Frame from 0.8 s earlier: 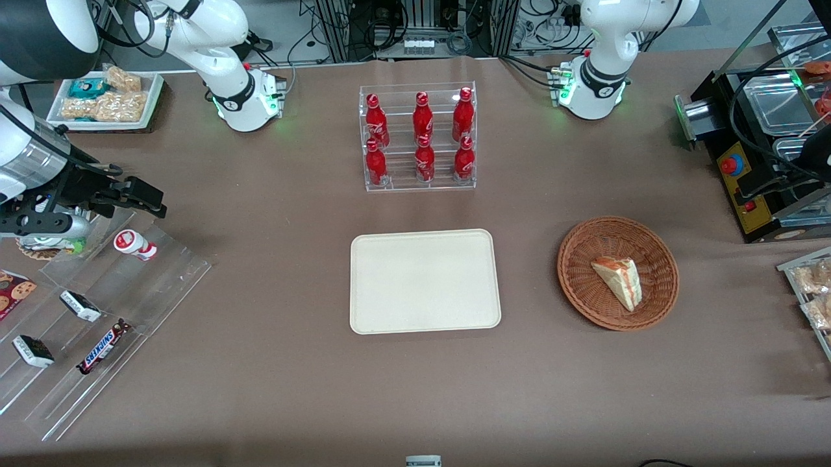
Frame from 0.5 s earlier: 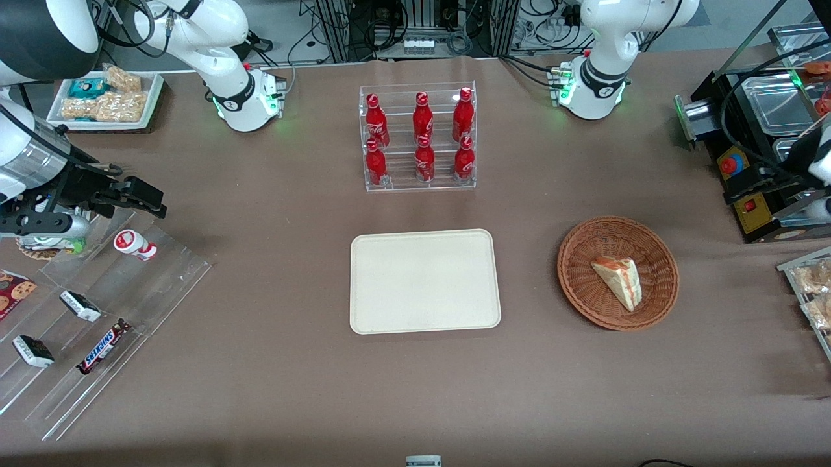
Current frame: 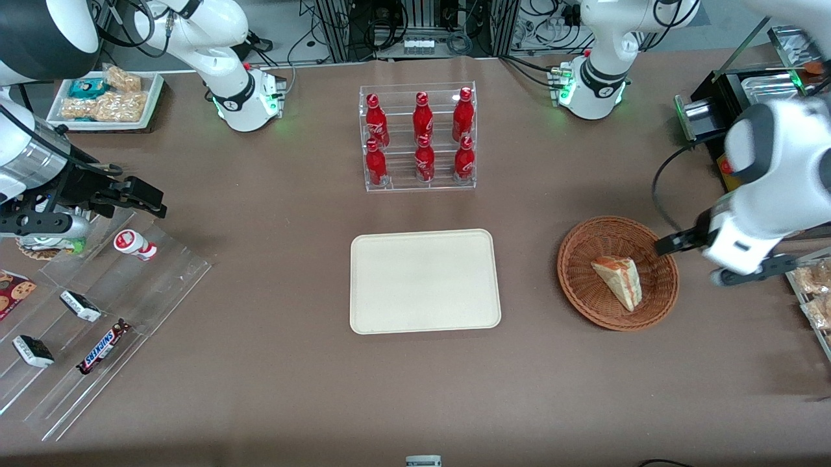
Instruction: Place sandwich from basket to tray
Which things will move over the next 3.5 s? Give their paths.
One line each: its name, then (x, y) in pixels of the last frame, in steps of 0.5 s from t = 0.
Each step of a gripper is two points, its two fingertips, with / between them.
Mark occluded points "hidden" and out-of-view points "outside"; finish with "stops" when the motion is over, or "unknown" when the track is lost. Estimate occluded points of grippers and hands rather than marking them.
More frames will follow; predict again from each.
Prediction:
triangular sandwich: (619, 280) (625, 279) (630, 277) (636, 275) (538, 277) (448, 279) (437, 279) (425, 279)
right gripper: (715, 263)/(739, 259) (699, 270)/(723, 266) (683, 277)/(707, 272) (667, 284)/(690, 279) (547, 283)/(569, 279) (440, 281)/(461, 278) (448, 279)/(472, 276) (456, 277)/(482, 273)

